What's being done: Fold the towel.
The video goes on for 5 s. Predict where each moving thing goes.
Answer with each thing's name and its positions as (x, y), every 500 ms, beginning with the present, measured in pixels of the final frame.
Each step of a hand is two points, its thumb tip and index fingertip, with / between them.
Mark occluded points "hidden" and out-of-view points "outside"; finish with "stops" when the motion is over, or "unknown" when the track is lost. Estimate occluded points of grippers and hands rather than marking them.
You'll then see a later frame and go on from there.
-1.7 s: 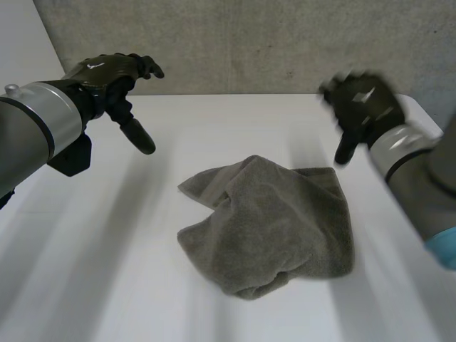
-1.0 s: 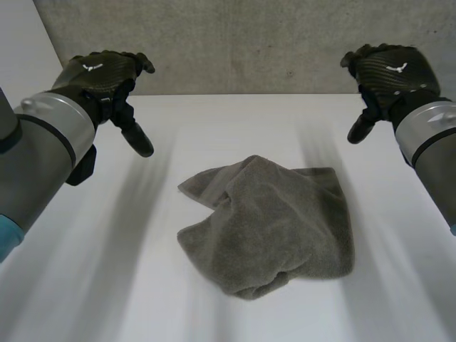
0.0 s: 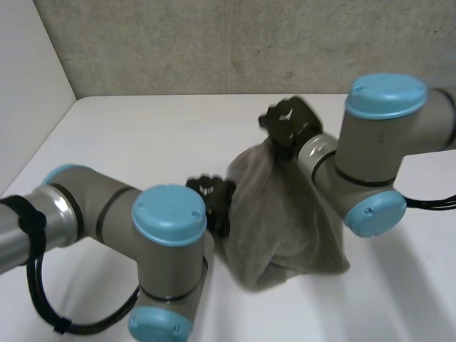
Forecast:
grey towel: (281, 217) (261, 218) (248, 220) (246, 222) (246, 222) (247, 222) (252, 220) (265, 214) (276, 209) (280, 208) (286, 205)
left robot hand: (224, 234)/(233, 190) (195, 264)/(214, 211) (177, 250)/(201, 196) (171, 186)/(195, 139) (156, 192)/(184, 149) (141, 192)/(170, 149) (154, 201)/(186, 159) (160, 207)/(195, 170) (166, 213)/(203, 180) (171, 212)/(208, 180) (177, 212)/(216, 181)
right robot hand: (281, 155)/(264, 127) (324, 237)/(284, 189) (334, 260)/(288, 206) (305, 211)/(272, 167) (314, 215)/(281, 176) (320, 211)/(292, 181) (330, 203)/(309, 181) (354, 197)/(339, 178) (378, 192)/(367, 175) (382, 191)/(371, 173) (394, 187)/(383, 169)

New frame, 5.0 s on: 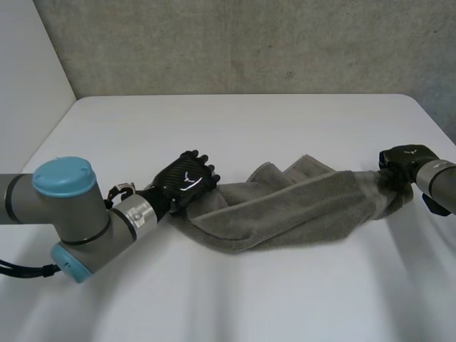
grey towel: (286, 205) (288, 202) (290, 199) (292, 197) (291, 197) (291, 197) (291, 197) (279, 168) (288, 171) (264, 128) (232, 71)
left robot hand: (177, 212)/(216, 181) (171, 214)/(211, 178) (165, 216)/(205, 175) (161, 221)/(201, 177) (169, 227)/(202, 191) (174, 197)/(201, 162) (177, 193)/(202, 156) (156, 142)/(173, 109) (115, 148)/(136, 113) (109, 125)/(124, 94) (113, 89)/(118, 64)
right robot hand: (394, 187)/(383, 169) (392, 185)/(380, 165) (390, 183)/(378, 162) (389, 183)/(375, 161) (386, 192)/(372, 172) (380, 199)/(369, 178) (377, 204)/(366, 182) (399, 145)/(386, 123) (426, 126)/(405, 101) (401, 107)/(382, 82) (363, 85)/(349, 61)

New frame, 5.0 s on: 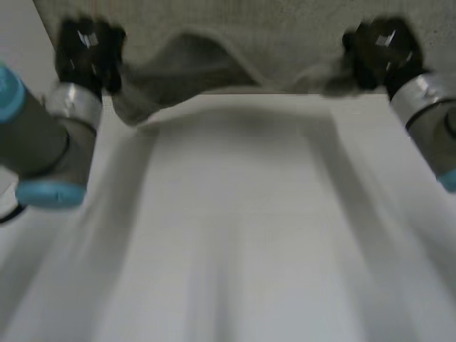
grey towel: (232, 71) (235, 104) (239, 137) (244, 165) (251, 170) (256, 176) (254, 182) (255, 179) (259, 180) (264, 194) (260, 198)
left robot hand: (113, 89)/(118, 64) (121, 134)/(128, 106) (129, 178)/(138, 148) (130, 208)/(141, 175) (106, 180)/(116, 141) (99, 182)/(111, 135) (141, 249)/(161, 199) (145, 232)/(161, 194) (125, 222)/(140, 183) (89, 227)/(108, 175) (117, 209)/(138, 160)
right robot hand: (363, 85)/(349, 61) (368, 129)/(354, 105) (373, 173)/(358, 149) (381, 203)/(366, 179) (399, 177)/(386, 154) (408, 165)/(396, 144) (391, 195)/(377, 177) (390, 201)/(376, 182) (409, 201)/(394, 181) (447, 199)/(430, 179) (408, 191)/(393, 164)

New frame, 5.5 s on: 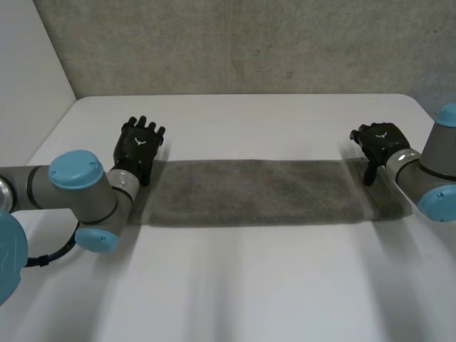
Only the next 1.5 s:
grey towel: (259, 192) (259, 192) (267, 194) (310, 202)
left robot hand: (145, 183)/(162, 130) (116, 199)/(127, 133) (123, 202)/(130, 132) (130, 195)/(138, 122)
right robot hand: (368, 182)/(353, 137) (383, 203)/(365, 157) (397, 206)/(380, 183) (442, 168)/(423, 140)

